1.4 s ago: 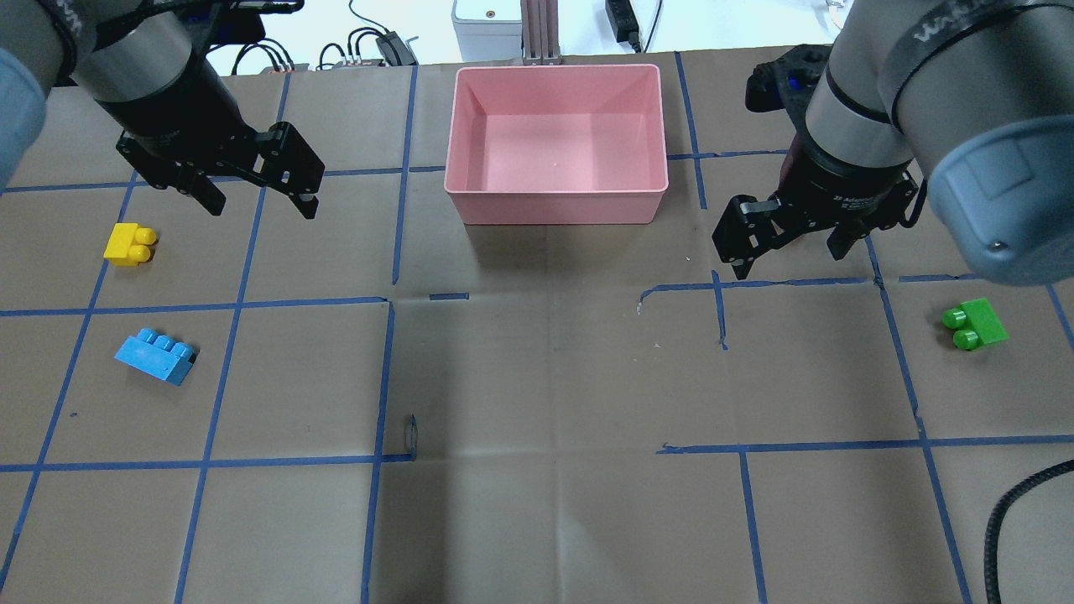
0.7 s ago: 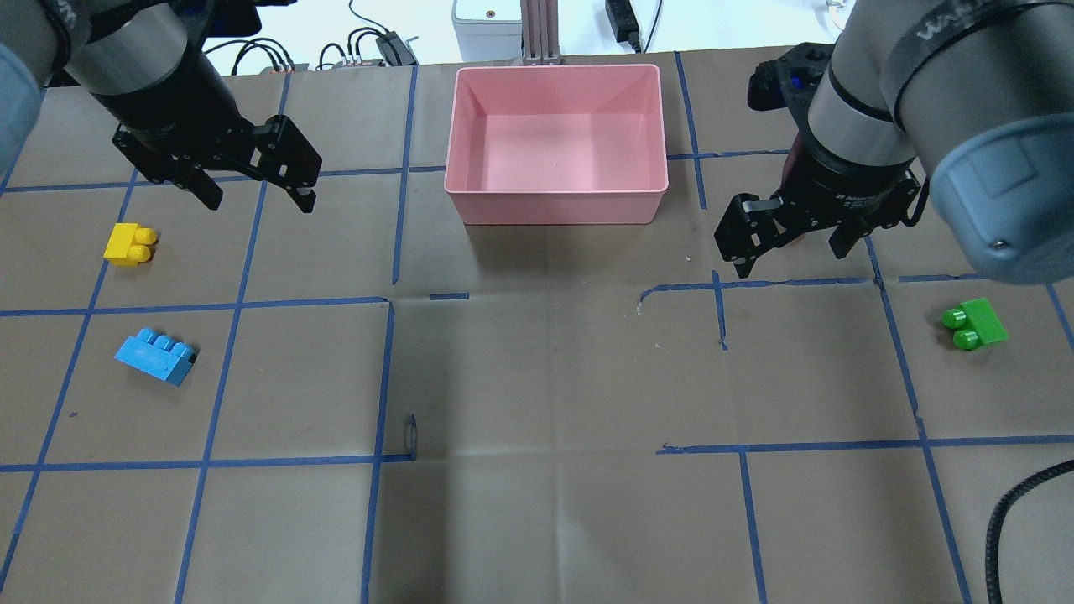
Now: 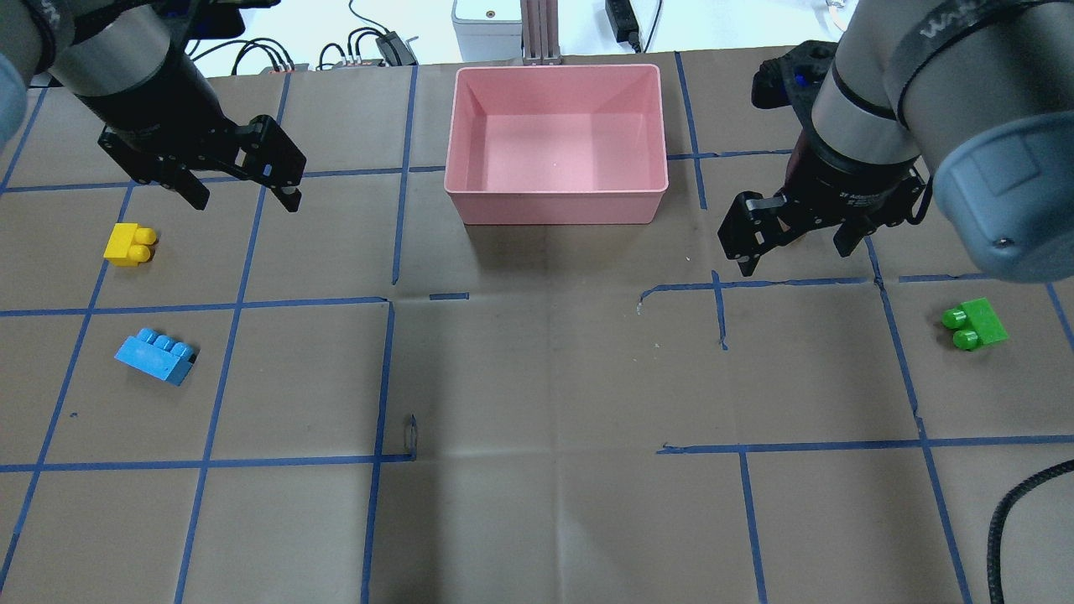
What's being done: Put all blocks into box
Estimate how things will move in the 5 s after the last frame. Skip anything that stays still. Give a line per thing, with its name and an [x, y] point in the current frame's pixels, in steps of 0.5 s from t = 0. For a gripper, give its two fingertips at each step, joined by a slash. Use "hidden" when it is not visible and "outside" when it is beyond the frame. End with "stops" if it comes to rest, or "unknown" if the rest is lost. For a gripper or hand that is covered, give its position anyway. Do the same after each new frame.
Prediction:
robot's left gripper: [205, 204]/[288, 205] [45, 210]/[125, 208] outside/[15, 260] outside/[43, 280] outside/[16, 274] outside [9, 350]/[51, 286] [79, 376]/[114, 318] [118, 379]/[151, 324] [143, 372]/[174, 319] [149, 384]/[181, 331]
robot's right gripper: [746, 268]/[834, 251] [746, 269]/[835, 252] [767, 264]/[854, 244] [887, 240]/[970, 222] [982, 246]/[1060, 229] [966, 239]/[1034, 227] [907, 267]/[964, 260] [932, 290]/[994, 280] [953, 316]/[1014, 307] [958, 323]/[1018, 315] [949, 330]/[1009, 321]

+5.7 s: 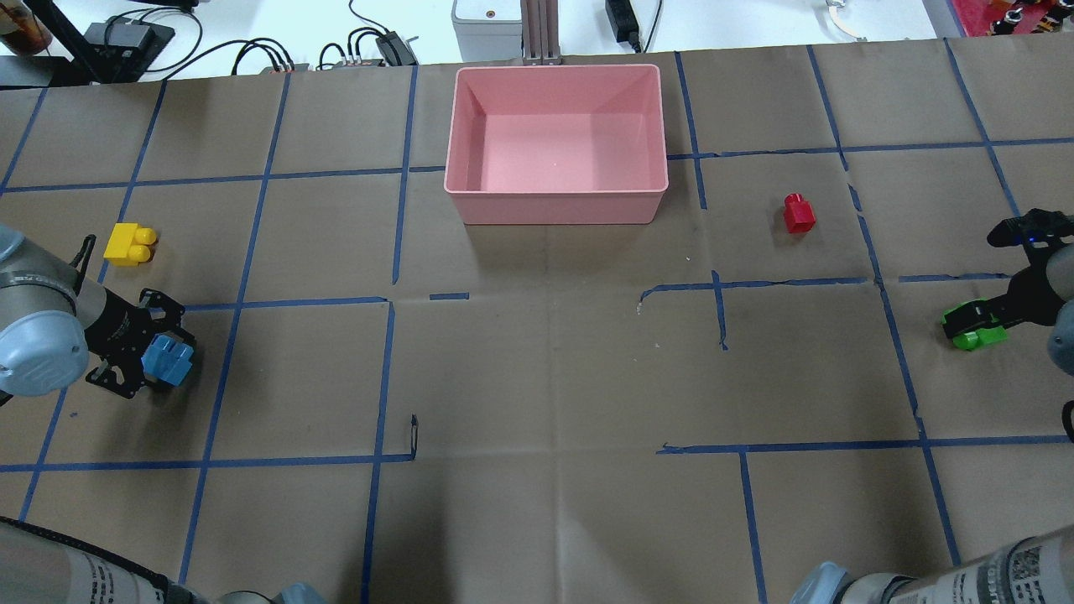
blue block: [156, 356] [154, 359] [150, 353] [110, 320] [56, 261] [141, 166] [289, 84] [424, 77] [484, 93] [498, 139] [500, 163]
green block: [975, 324] [975, 324] [975, 324] [978, 325] [998, 307] [1016, 204] [916, 101] [778, 52] [689, 44] [659, 42] [625, 59]
robot's left gripper: [160, 388]/[189, 340] [161, 383]/[182, 349] [155, 378]/[176, 344] [118, 350]/[145, 315] [58, 292]/[95, 258] [134, 191]/[176, 167] [282, 97]/[323, 81] [417, 89]/[453, 72] [476, 120]/[510, 101] [457, 104]/[502, 79] [355, 87]/[413, 51]
robot's right gripper: [949, 332]/[1002, 323] [952, 327]/[1002, 319] [948, 327]/[998, 319] [950, 331]/[991, 324] [965, 315]/[1005, 309] [987, 217]/[1031, 206] [893, 105]/[934, 84] [747, 63]/[782, 43] [651, 58]/[684, 43] [634, 51]/[667, 38] [598, 51]/[632, 40]

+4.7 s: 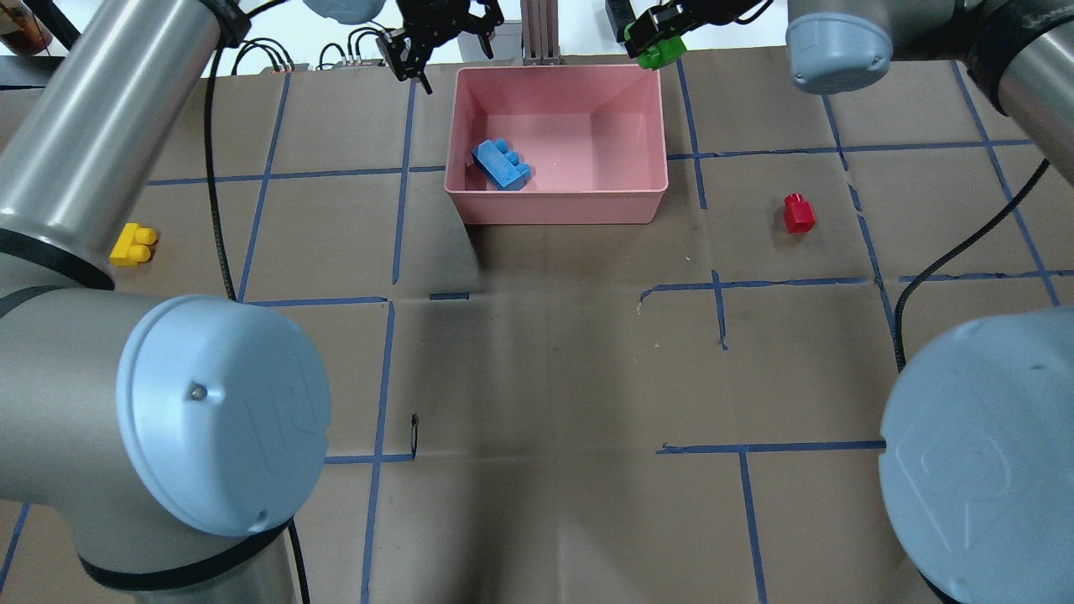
green block: [654, 40] [606, 70] [558, 101] [520, 124] stops
yellow block: [131, 245] [131, 245] [131, 245] [131, 245] [131, 245] [131, 245] [131, 245] [131, 245] [122, 239] [114, 232] [93, 214]
robot's left gripper: [426, 91]/[479, 60] [299, 95]/[362, 60] [124, 109]/[199, 89] outside/[72, 132] [38, 180]/[97, 173] [104, 221]/[153, 215] [113, 242]/[160, 236] [110, 256]/[150, 251] [118, 254]/[137, 251] [119, 249]/[127, 248] [107, 236]/[115, 235]
robot's right gripper: [628, 49]/[661, 37] [577, 56]/[610, 45] [552, 70]/[601, 54] [617, 74]/[669, 50] [738, 124]/[798, 105] [800, 170]/[862, 162] [786, 186]/[845, 180] [769, 211]/[825, 204] [768, 217]/[822, 210] [772, 225]/[817, 219] [783, 229]/[804, 227]

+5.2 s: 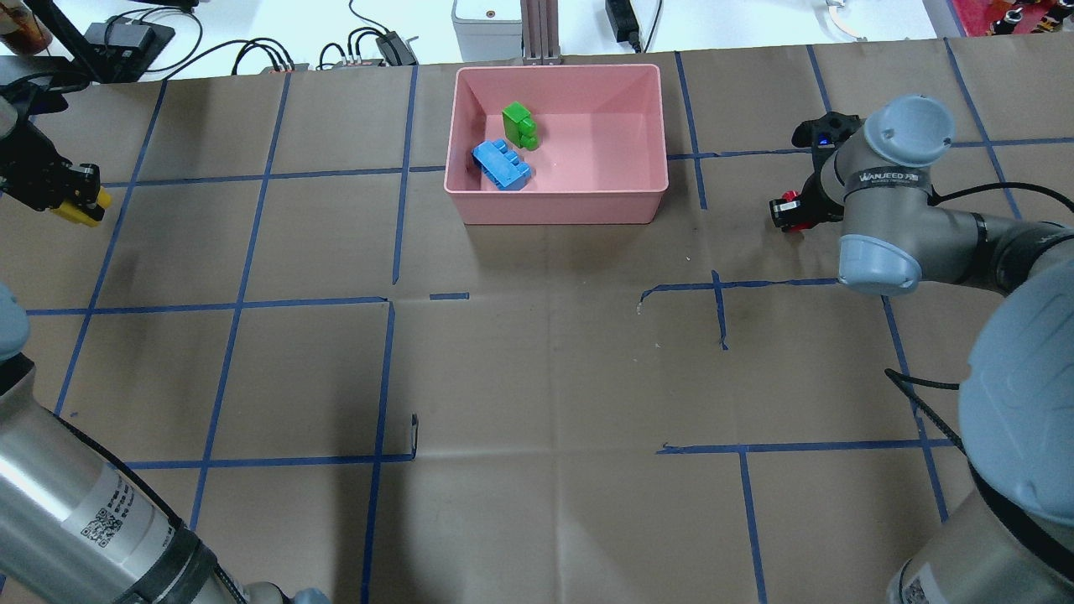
yellow block: [81, 203] [61, 147] [96, 115] [175, 96] [277, 88] [368, 90] [453, 96] [505, 117] [543, 130] stops
red block: [795, 211] [816, 160] [743, 109] [634, 91] [583, 107] [568, 145] [559, 183] stops
robot's left gripper: [92, 219]/[100, 218] [70, 162]/[80, 162] [102, 129]/[111, 130] [189, 109]/[197, 109] [293, 101]/[301, 100] [368, 100]/[376, 98] [465, 105]/[472, 102] [507, 119]/[519, 111] [482, 110]/[531, 82] [405, 82]/[469, 61] [295, 108]/[373, 100]
robot's right gripper: [786, 225]/[807, 223] [805, 177]/[828, 174] [736, 125]/[758, 123] [617, 106]/[637, 102] [567, 99]/[595, 95] [574, 101]/[628, 93] [684, 112]/[743, 105] [780, 147]/[854, 139] [767, 179]/[858, 173] [732, 235]/[827, 224] [726, 263]/[820, 253]

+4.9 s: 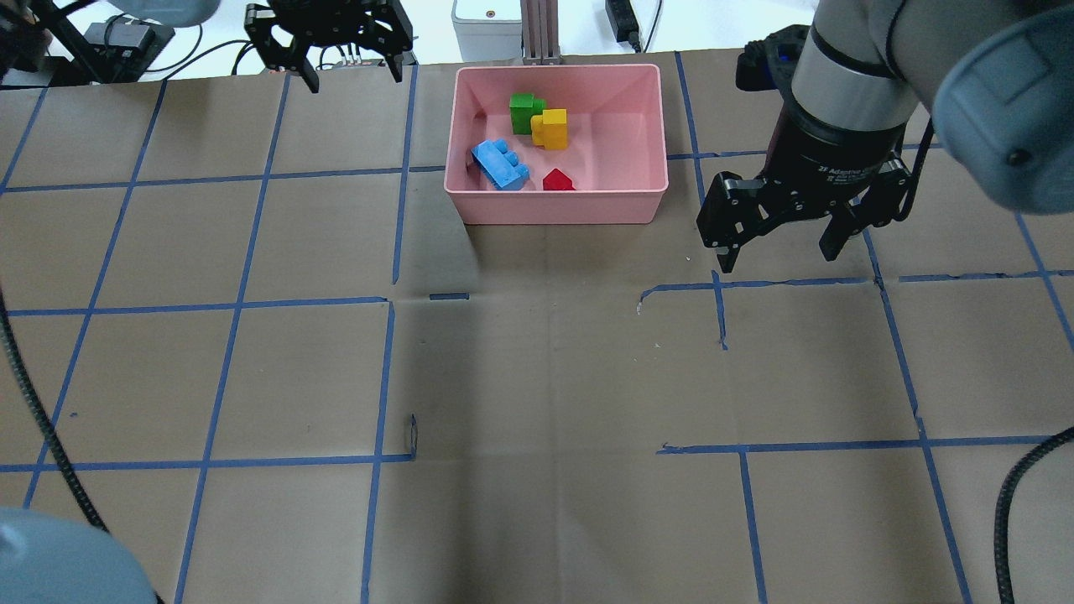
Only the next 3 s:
robot's left gripper: [321, 92]/[396, 82] [244, 174]/[326, 177] [228, 207]/[311, 210] [232, 204]/[315, 205] [228, 199]/[313, 198] [224, 202]/[310, 201] [241, 199]/[326, 200]
robot's right gripper: [726, 264]/[820, 253] [726, 251]/[820, 241] [727, 247]/[821, 238] [727, 247]/[821, 238] [727, 248]/[820, 239] [726, 252]/[819, 242] [727, 236]/[821, 227]

